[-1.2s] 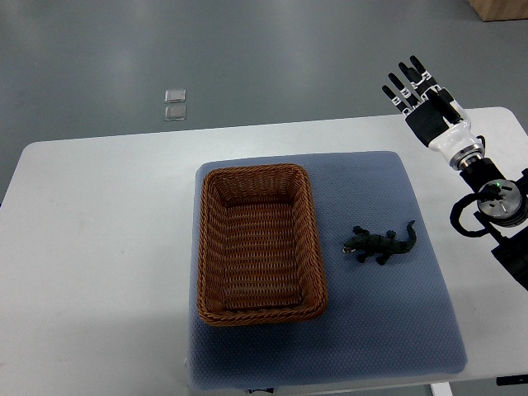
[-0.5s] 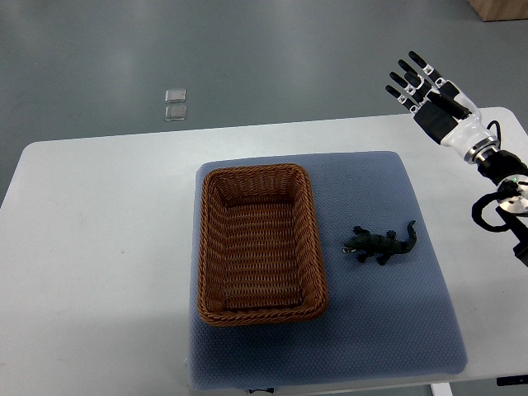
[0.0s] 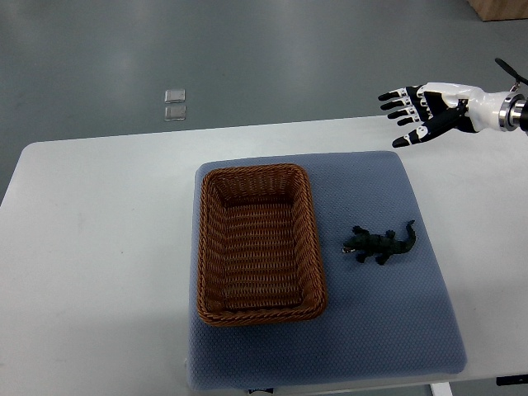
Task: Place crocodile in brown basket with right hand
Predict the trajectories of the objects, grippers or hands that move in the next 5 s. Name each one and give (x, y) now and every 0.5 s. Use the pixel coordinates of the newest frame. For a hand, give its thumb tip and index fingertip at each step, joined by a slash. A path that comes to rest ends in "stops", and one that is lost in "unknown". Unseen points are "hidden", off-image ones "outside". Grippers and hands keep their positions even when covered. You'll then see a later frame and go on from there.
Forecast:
dark toy crocodile: (380, 243) (380, 243) (380, 243) (380, 243) (379, 243) (379, 242) (378, 239) (380, 231) (387, 200) (366, 170) (319, 192)
white and black robot hand: (395, 144)/(380, 98) (408, 186)/(377, 140) (405, 221)/(363, 179) (397, 249)/(353, 210) (391, 263)/(352, 223) (388, 265)/(354, 230) (386, 260)/(356, 231) (387, 250)/(361, 227) (393, 220)/(368, 195) (374, 190)/(348, 164) (327, 212)/(302, 185)

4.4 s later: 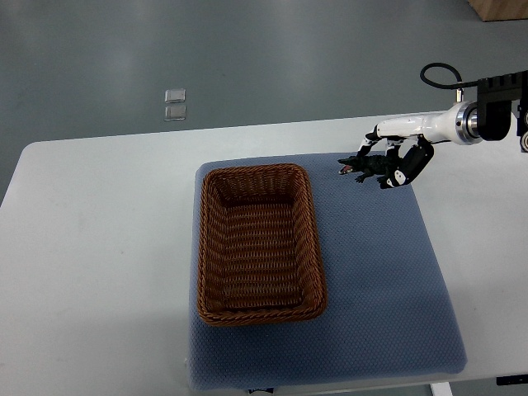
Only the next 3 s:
dark toy crocodile: (375, 165) (328, 188) (281, 210) (245, 231) (250, 243) (252, 247) (252, 247)
white and black robot hand: (384, 186)/(357, 159) (337, 208)/(311, 181) (290, 230)/(265, 203) (255, 248)/(228, 218) (265, 249)/(228, 209) (273, 192)/(246, 139) (356, 106)/(343, 60)

